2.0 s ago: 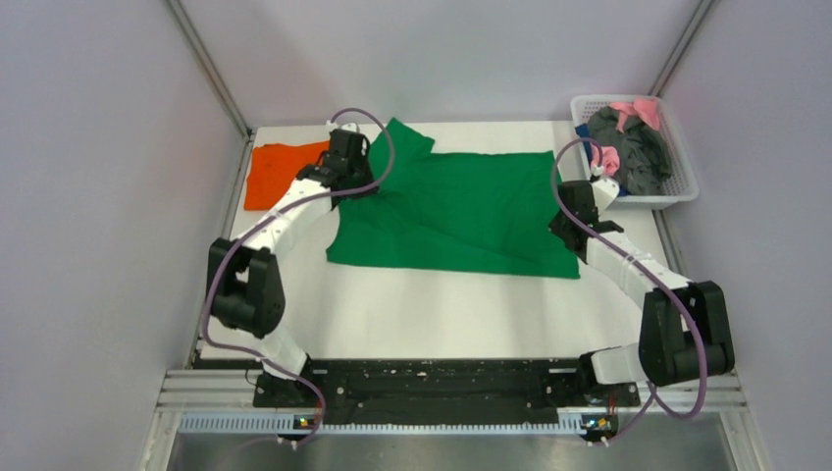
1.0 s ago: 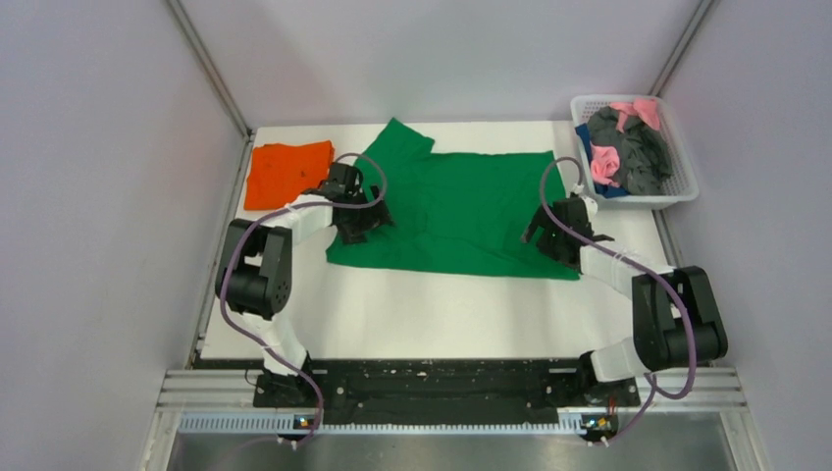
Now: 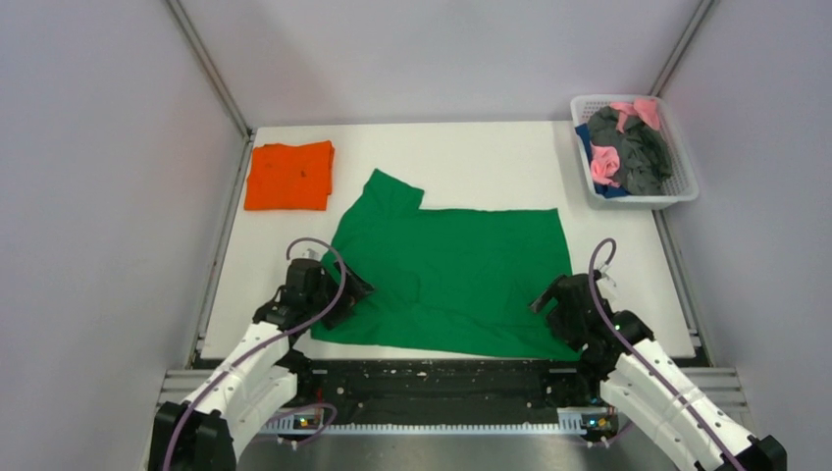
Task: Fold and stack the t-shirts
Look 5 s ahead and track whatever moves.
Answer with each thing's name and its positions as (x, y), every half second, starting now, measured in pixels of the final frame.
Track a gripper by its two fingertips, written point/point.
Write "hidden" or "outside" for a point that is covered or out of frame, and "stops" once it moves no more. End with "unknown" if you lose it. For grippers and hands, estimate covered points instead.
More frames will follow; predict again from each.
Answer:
robot's left gripper: (352, 314)/(375, 291) (351, 314)/(374, 290) (340, 276)/(368, 255) (353, 167)/(386, 160) (360, 174)/(391, 173) (375, 181)/(388, 181) (381, 185)/(381, 185) (378, 189)/(378, 189) (385, 196)/(385, 196) stops
robot's right gripper: (531, 307)/(557, 331) (539, 306)/(566, 331) (544, 268)/(577, 290) (538, 261)/(575, 276) (533, 267)/(571, 278) (533, 269)/(571, 280) (536, 267)/(574, 279) (541, 209)/(575, 223) (542, 210)/(570, 221) (543, 208)/(568, 219) (540, 201)/(560, 211)

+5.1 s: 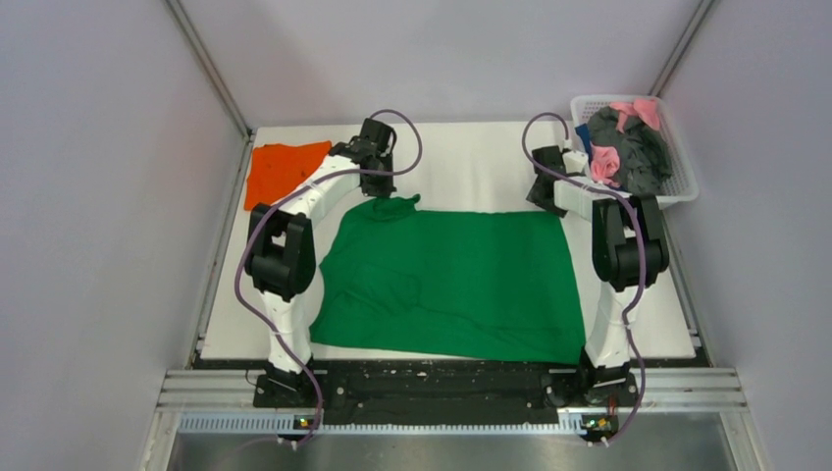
green t-shirt: (447, 282) (447, 283) (449, 285) (449, 297) (450, 305) (450, 308) (450, 308) (450, 308) (450, 308) (452, 305) (460, 275)
robot's left gripper: (387, 195)/(387, 195) (386, 196)/(386, 196) (381, 208)/(381, 208) (364, 237)/(364, 237) (356, 272)/(356, 272) (341, 315)/(357, 307) (344, 298)/(377, 285) (352, 327)/(385, 313) (337, 299)/(370, 283) (368, 300)/(400, 287) (406, 207)/(432, 190)
robot's right gripper: (541, 202)/(558, 210) (551, 212)/(556, 214) (557, 223)/(558, 224) (568, 238)/(569, 238) (572, 266)/(573, 266) (561, 279)/(580, 291) (548, 266)/(581, 285) (538, 267)/(572, 283) (521, 267)/(554, 278) (501, 279)/(530, 287) (482, 293)/(510, 296)

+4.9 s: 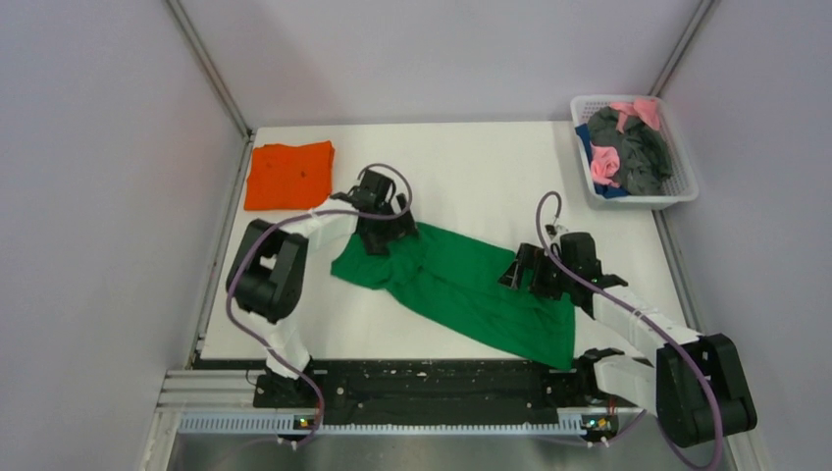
green t-shirt: (462, 285) (456, 246) (451, 228) (451, 228) (451, 228) (451, 228) (451, 232) (452, 247) (448, 229) (447, 217) (446, 209)
robot's left gripper: (387, 252)/(417, 237) (437, 163)/(457, 147) (432, 151)/(451, 136) (397, 151)/(426, 140) (387, 304)/(419, 299) (410, 324)/(420, 321) (423, 323)/(423, 323) (428, 348)/(428, 348) (426, 282)/(426, 282) (412, 237)/(412, 237) (407, 212)/(407, 212)
robot's right gripper: (498, 281)/(526, 288) (452, 318)/(479, 315) (450, 308)/(479, 302) (487, 282)/(520, 286) (479, 290)/(511, 291) (502, 297)/(531, 300) (505, 307)/(508, 308) (505, 333)/(506, 333) (492, 289)/(493, 289) (495, 237)/(495, 237) (488, 209)/(488, 209)

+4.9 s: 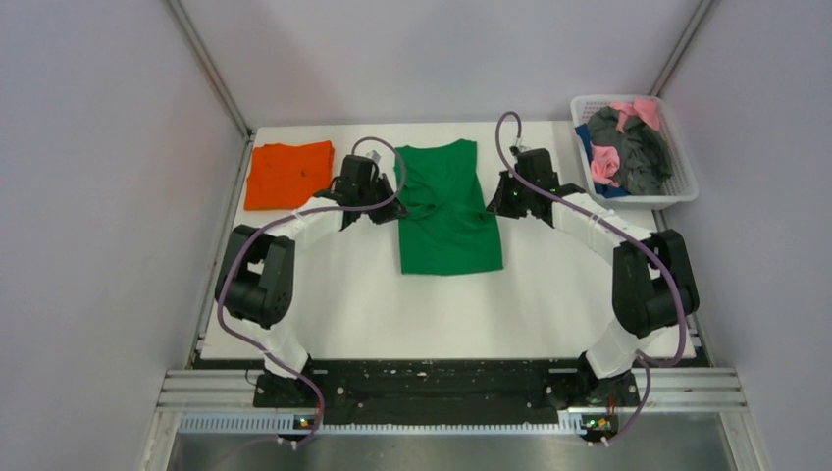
green t-shirt: (446, 210) (446, 207) (446, 207) (446, 207) (446, 207) (446, 207) (447, 224) (445, 243) (439, 239) (437, 234) (440, 223)
robot's left gripper: (408, 213)/(408, 213) (407, 209)/(410, 207) (388, 224)/(414, 211) (397, 269)/(418, 258) (407, 269)/(413, 265) (412, 265)/(412, 265) (413, 284)/(413, 284) (412, 297)/(412, 297) (386, 248)/(386, 248) (382, 218)/(382, 218) (392, 195)/(392, 195)
robot's right gripper: (488, 210)/(488, 210) (485, 204)/(490, 205) (477, 204)/(507, 210) (488, 251)/(517, 258) (490, 253)/(515, 260) (493, 252)/(504, 256) (503, 273)/(504, 273) (509, 290)/(510, 290) (492, 236)/(492, 236) (483, 204)/(484, 204) (482, 186)/(483, 186)

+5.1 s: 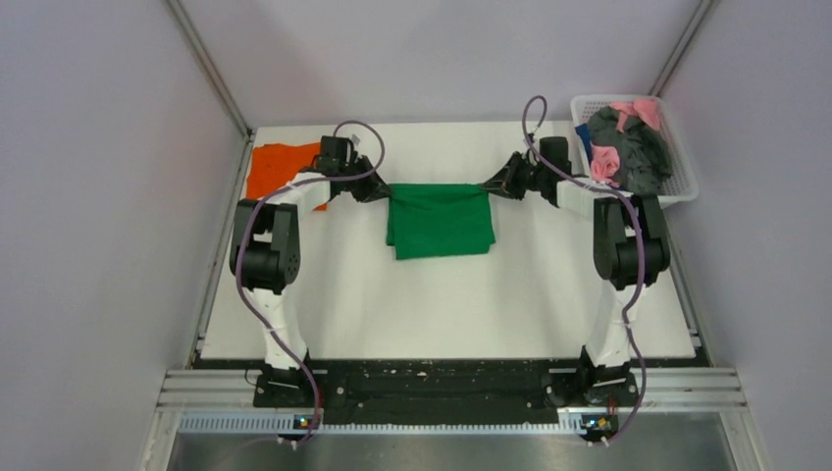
green t-shirt: (441, 220) (442, 219) (443, 220) (445, 221) (445, 221) (445, 220) (445, 220) (445, 220) (448, 219) (435, 210) (380, 187)
robot's left gripper: (390, 194)/(392, 192) (386, 195)/(410, 180) (413, 229)/(439, 216) (415, 237)/(439, 224) (409, 217)/(435, 203) (408, 201)/(432, 185) (391, 203)/(419, 188) (386, 234)/(415, 221) (400, 231)/(423, 223) (414, 217)/(415, 217) (348, 178)/(349, 178)
robot's right gripper: (481, 188)/(482, 188) (482, 168)/(504, 182) (450, 180)/(468, 191) (448, 175)/(466, 187) (458, 169)/(478, 179) (463, 229)/(480, 241) (476, 219)/(498, 226) (526, 226)/(559, 235) (533, 228)/(567, 237) (542, 227)/(577, 238) (553, 222)/(587, 234)

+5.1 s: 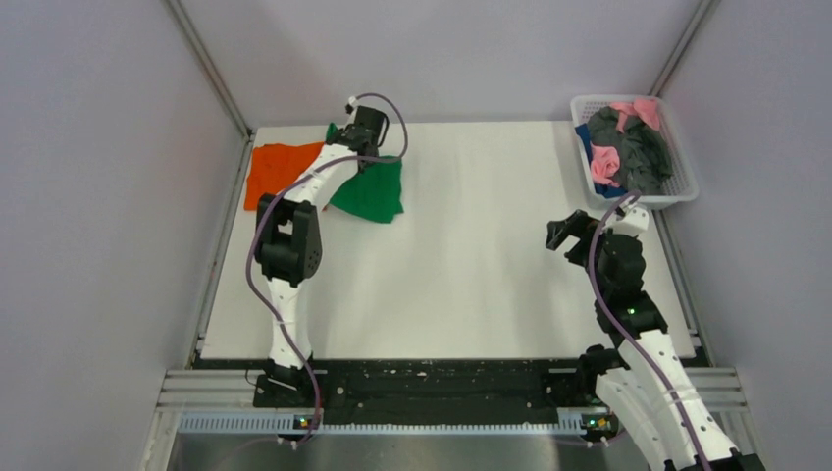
green t-shirt: (365, 181) (341, 165) (321, 154) (302, 161) (294, 172) stops
robot's left gripper: (335, 168)/(337, 169) (315, 142)/(317, 142) (298, 134)/(300, 135) (274, 145)/(276, 145) (239, 168)/(273, 162) (251, 166)/(281, 147) (308, 132)/(335, 119) (326, 139)/(348, 125) (333, 144)/(353, 128) (354, 139)/(386, 130) (345, 257)/(380, 251)
robot's right gripper: (552, 222)/(587, 235) (555, 221)/(589, 234) (556, 220)/(591, 234) (555, 219)/(590, 234) (553, 221)/(588, 235) (553, 225)/(588, 240) (550, 231)/(584, 246) (551, 233)/(586, 248) (553, 232)/(588, 248) (550, 238)/(586, 253) (549, 245)/(585, 260)

